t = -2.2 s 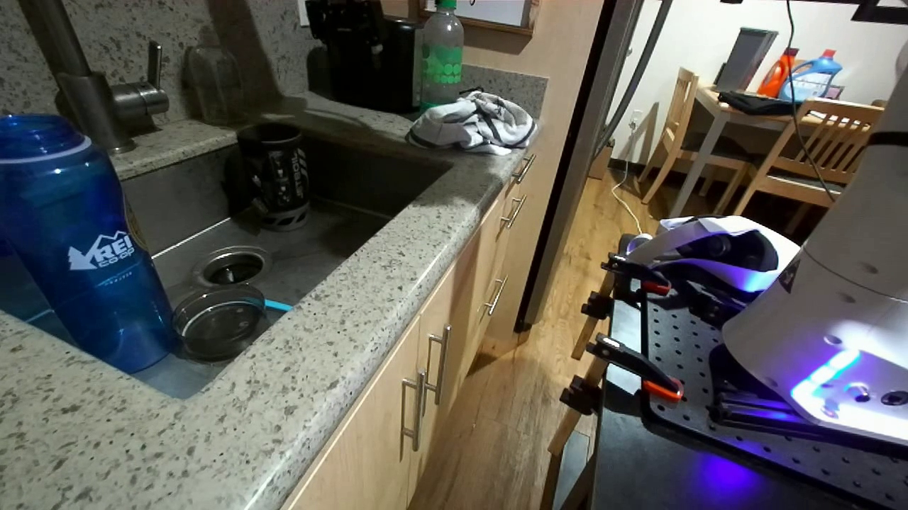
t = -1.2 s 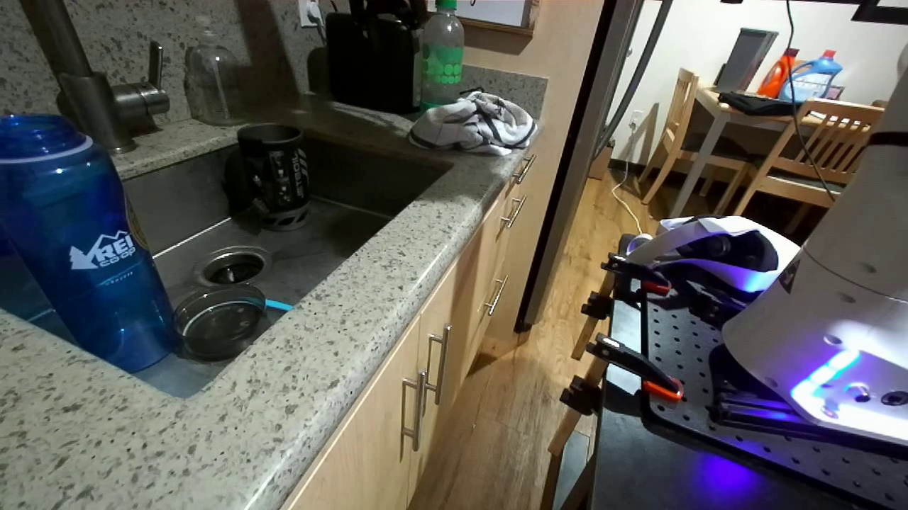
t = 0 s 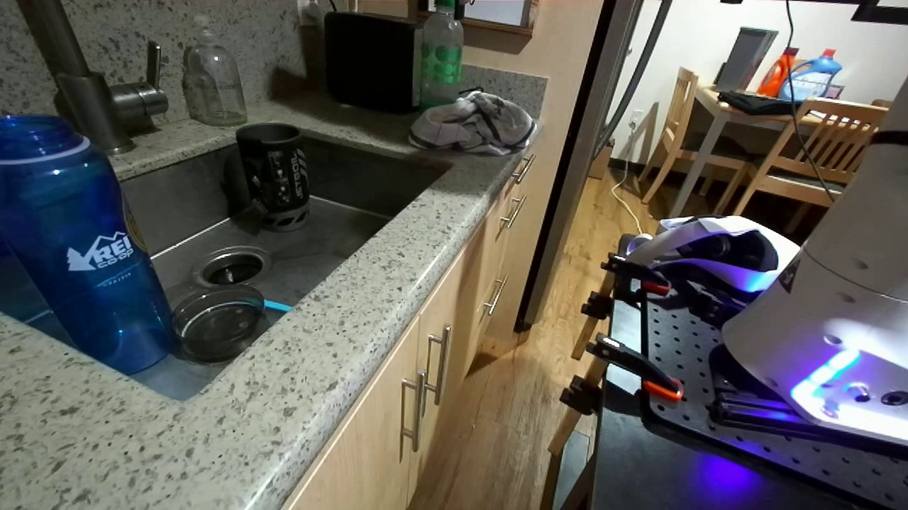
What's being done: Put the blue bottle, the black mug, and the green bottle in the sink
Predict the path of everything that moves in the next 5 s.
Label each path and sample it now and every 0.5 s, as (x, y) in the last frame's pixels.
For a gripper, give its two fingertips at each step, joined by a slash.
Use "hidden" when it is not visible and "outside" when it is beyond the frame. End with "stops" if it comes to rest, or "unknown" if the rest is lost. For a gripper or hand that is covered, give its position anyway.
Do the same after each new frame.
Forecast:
green plastic bottle: (441, 57) (441, 57) (441, 57) (440, 60) (434, 61) (418, 63) (403, 65) (397, 67) (391, 68) (382, 70) (372, 73)
gripper: (457, 20)/(424, 10) (457, 21)/(425, 10) (462, 22)/(432, 11) (454, 19)/(437, 12) (450, 18)/(435, 11) (425, 16)/(407, 9) (414, 12)/(393, 5) (415, 1)/outside (403, 8)/(377, 2) (391, 12)/(363, 7) (380, 13)/(349, 9)

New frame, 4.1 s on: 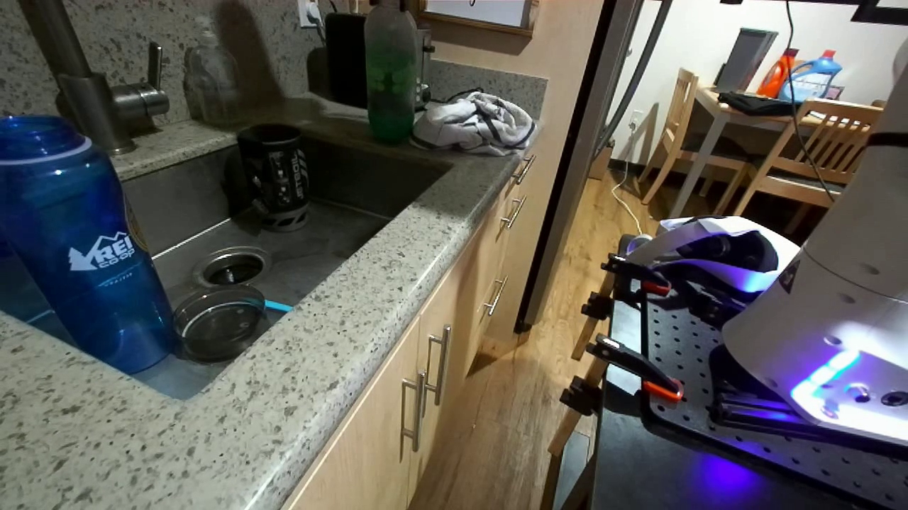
green plastic bottle: (390, 68) (380, 71) (371, 74) (361, 77) (357, 92) (346, 113) (352, 128) (350, 145) (344, 161) stops
gripper: (401, 10)/(375, 4) (389, 12)/(361, 7) (378, 14)/(347, 10) (368, 15)/(337, 12) (364, 35)/(332, 34) (352, 61)/(321, 61) (357, 73)/(327, 74) (358, 98)/(332, 99) (348, 111)/(322, 112) (343, 105)/(317, 105) (343, 106)/(317, 106)

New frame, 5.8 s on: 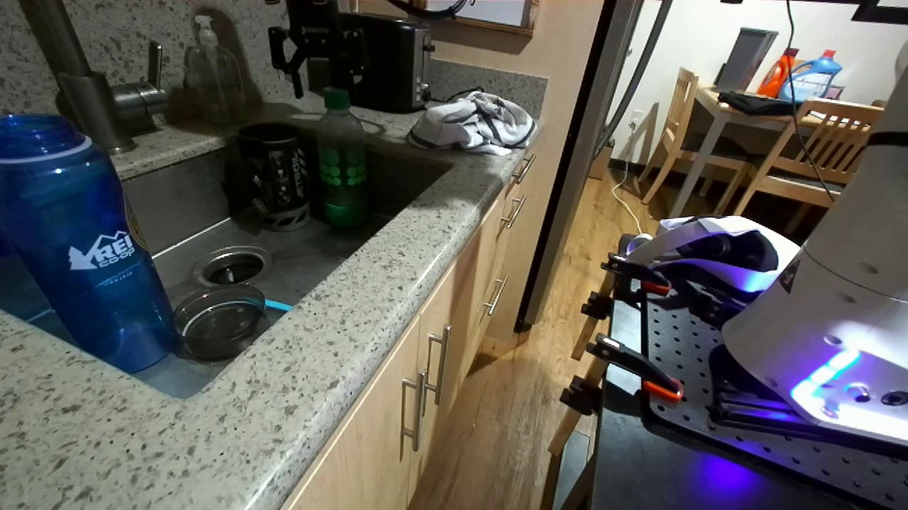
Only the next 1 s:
gripper: (352, 99)/(302, 97) (363, 85)/(315, 83) (409, 51)/(363, 49)

